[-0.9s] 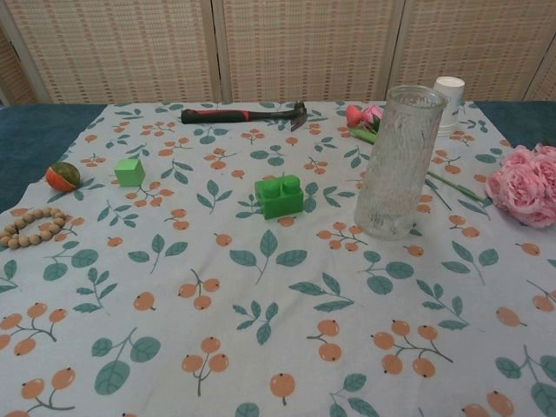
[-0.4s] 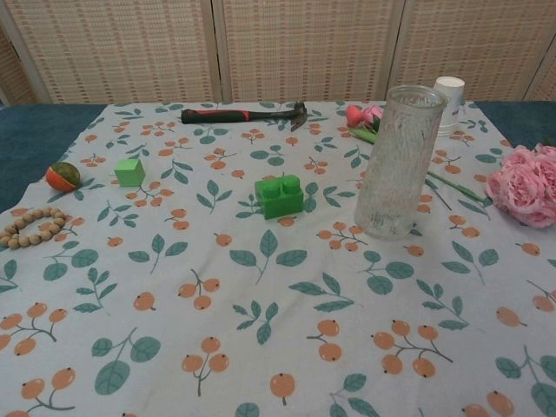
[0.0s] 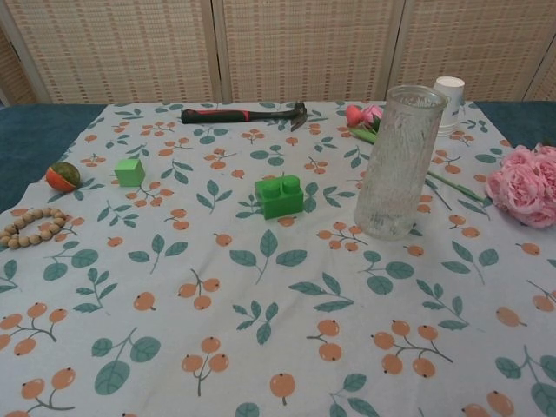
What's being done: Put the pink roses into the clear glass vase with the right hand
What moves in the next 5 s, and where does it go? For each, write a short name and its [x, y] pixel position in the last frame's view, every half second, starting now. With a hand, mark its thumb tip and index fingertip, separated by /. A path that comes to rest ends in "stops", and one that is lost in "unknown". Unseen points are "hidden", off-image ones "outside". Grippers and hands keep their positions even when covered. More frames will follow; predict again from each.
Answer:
pink rose bouquet: [530, 185] [530, 185] [530, 185] [531, 186] [537, 195] [531, 157] [538, 47] hidden [479, 16] [477, 16] [474, 31]
black right robot hand: outside outside outside [545, 162]/[531, 144] [552, 169]/[551, 146] outside outside outside outside [495, 3]/[513, 21] [463, 36]/[488, 45]

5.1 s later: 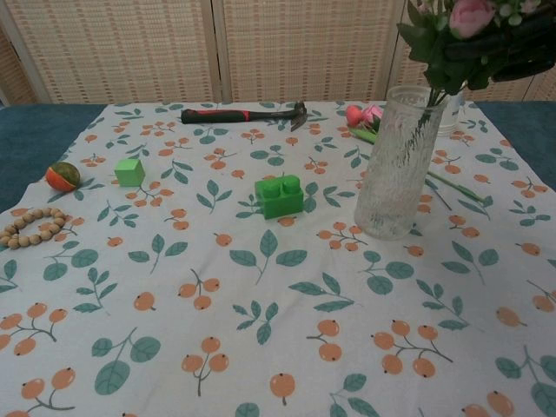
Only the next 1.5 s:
pink rose bouquet: [473, 39] [465, 54] [457, 61] [457, 61]
black right robot hand: [447, 52]/[476, 57] [533, 56]/[521, 82] outside outside

